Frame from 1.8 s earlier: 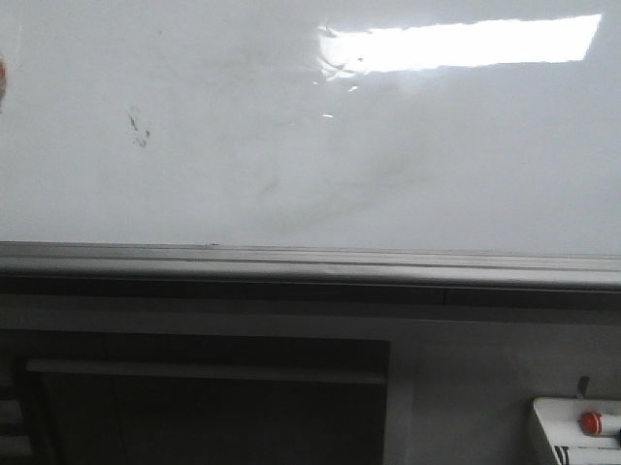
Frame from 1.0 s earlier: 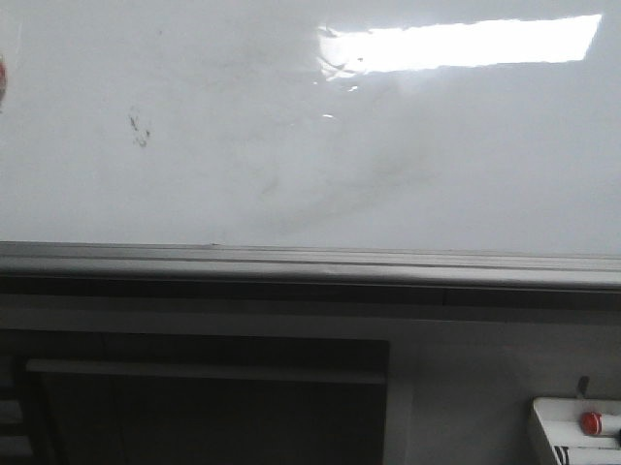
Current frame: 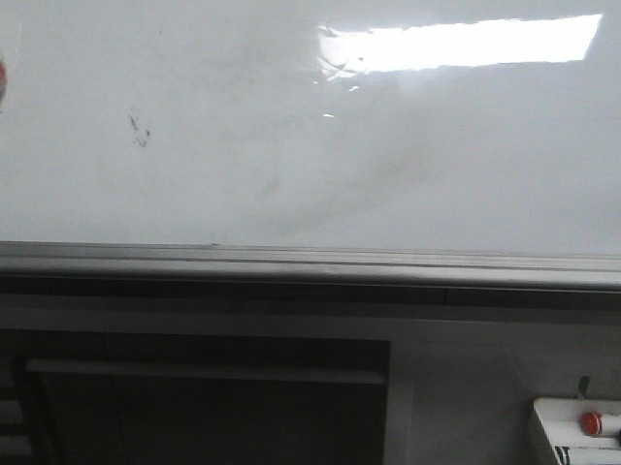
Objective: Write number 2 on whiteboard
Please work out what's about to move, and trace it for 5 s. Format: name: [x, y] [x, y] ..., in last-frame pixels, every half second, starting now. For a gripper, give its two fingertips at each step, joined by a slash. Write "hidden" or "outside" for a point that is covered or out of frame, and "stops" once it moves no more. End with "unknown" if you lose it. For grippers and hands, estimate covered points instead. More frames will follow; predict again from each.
black whiteboard marker with taped red magnet: [2, 78] [2, 78] [2, 78] [2, 78] [2, 78] [2, 78] [3, 74] [3, 67] [76, 63] [178, 62] [196, 61]
left gripper: outside outside outside outside outside outside outside outside outside [128, 141]/[123, 81] [146, 140]/[144, 77]
right gripper: outside outside outside outside outside outside outside outside outside [526, 71]/[537, 35] [331, 45]/[346, 12]

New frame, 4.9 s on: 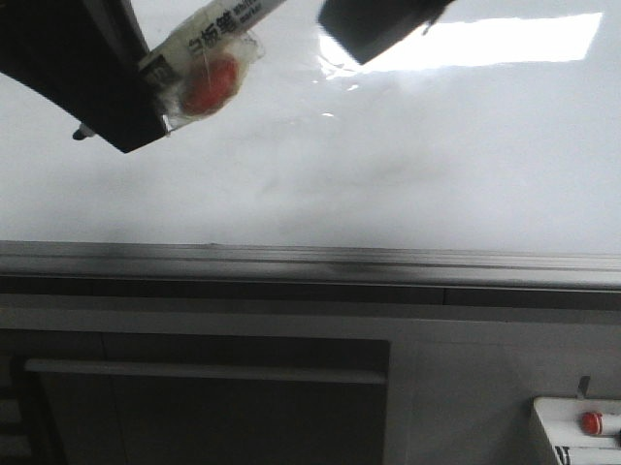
black whiteboard marker with taped red magnet: [197, 61] [194, 60] [191, 58] [295, 41] [427, 21] [531, 4] [530, 7] [461, 15] [357, 30] [353, 59] [352, 67]
right gripper: [342, 45]/[357, 12] [288, 47]/[303, 14] [234, 50]/[249, 17] outside outside outside outside outside [412, 7]/[395, 2] [400, 38]/[374, 20] [405, 45]/[377, 25]

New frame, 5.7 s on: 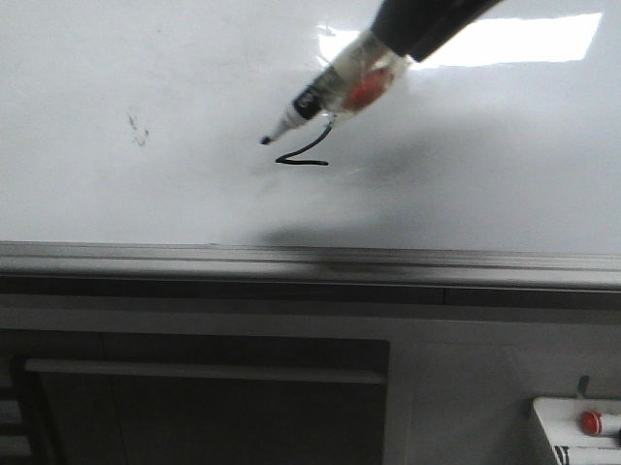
black whiteboard marker with taped red magnet: [351, 79] [316, 66] [281, 52] [246, 39] [224, 34] [111, 13] [15, 18] [15, 51] stops
left gripper: outside outside outside [196, 101]/[188, 50] [176, 92]/[168, 44] [74, 47]/[67, 14] outside [15, 116]/[6, 59] [2, 99]/[0, 68] outside outside
right gripper: [411, 54]/[382, 33] [381, 40]/[358, 22] [351, 26]/[333, 11] [320, 12]/[309, 0] [321, 12]/[310, 0] outside outside outside outside outside outside

